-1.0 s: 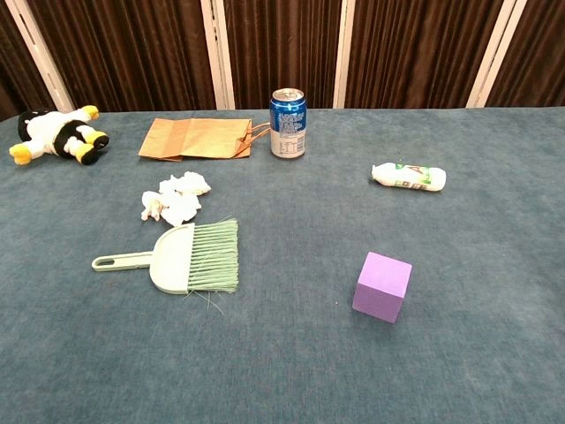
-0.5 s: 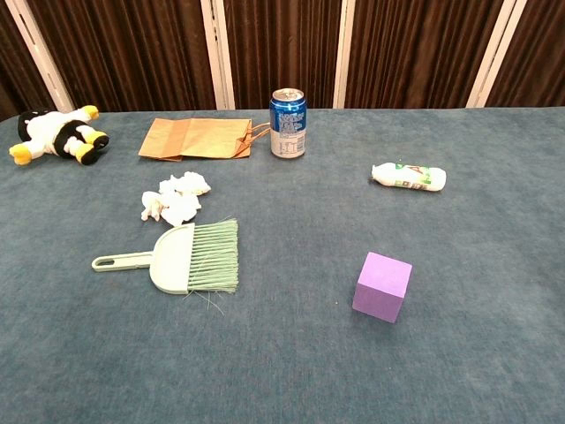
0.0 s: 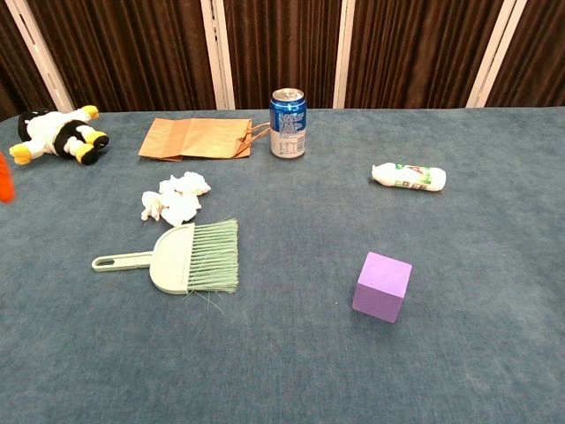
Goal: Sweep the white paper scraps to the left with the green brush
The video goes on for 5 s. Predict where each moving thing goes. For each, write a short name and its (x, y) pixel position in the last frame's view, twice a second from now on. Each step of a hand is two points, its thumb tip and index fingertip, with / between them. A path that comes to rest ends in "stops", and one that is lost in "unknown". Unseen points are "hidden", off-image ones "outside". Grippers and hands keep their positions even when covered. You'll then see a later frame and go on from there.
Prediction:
green hand brush: (177, 258) (177, 258) (176, 258) (178, 250) (185, 227) (195, 174) (172, 193) (113, 168) (139, 153) (147, 185) (47, 149)
white crumpled paper scrap: (153, 205) (153, 205) (153, 205) (153, 205) (153, 205) (153, 205) (153, 205) (120, 200) (97, 198) (93, 197) (93, 197)
white crumpled paper scrap: (180, 209) (180, 209) (180, 209) (180, 209) hidden (180, 209) (178, 210) (169, 207) (181, 214) hidden (132, 200)
white crumpled paper scrap: (192, 185) (192, 185) (192, 185) (192, 185) (192, 185) hidden hidden (171, 181) (168, 196) hidden (166, 200)
white crumpled paper scrap: (172, 188) (172, 188) (172, 188) (172, 188) (172, 188) (172, 188) hidden hidden (136, 186) hidden (114, 180)
robot hand with orange fingertips: (0, 225)/(7, 200) (91, 256)/(101, 231) (127, 272)/(137, 249) (130, 259)/(138, 237) (134, 216)/(142, 196) (148, 157)/(154, 141) (128, 186)/(133, 171) (64, 157)/(69, 142) (89, 140)/(95, 125) (99, 175)/(105, 160) outside

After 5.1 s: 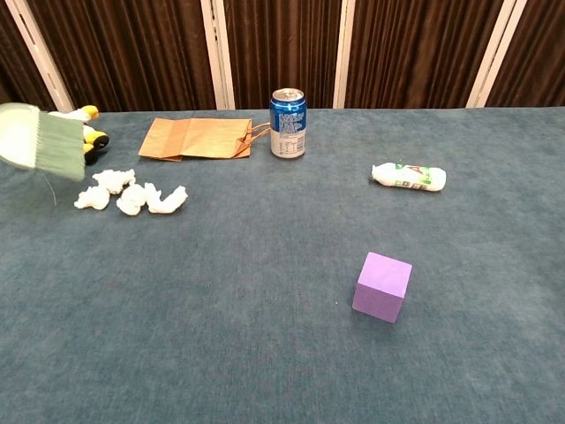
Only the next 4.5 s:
green hand brush: (21, 138) (116, 150) (133, 180) (57, 152) (32, 125) (103, 180) (65, 182) (19, 132) (53, 175) (99, 281)
white crumpled paper scrap: (132, 200) (124, 188) hidden hidden (114, 211) (119, 213) (98, 199) (106, 208) hidden (113, 216)
white crumpled paper scrap: (166, 200) (166, 200) hidden hidden (65, 186) (64, 186) hidden (64, 186) stops
robot hand with orange fingertips: outside (126, 168)/(130, 152) (86, 174)/(90, 158) (45, 181)/(49, 164) outside (53, 175)/(56, 159) outside outside (10, 217)/(24, 194) (4, 233)/(24, 192)

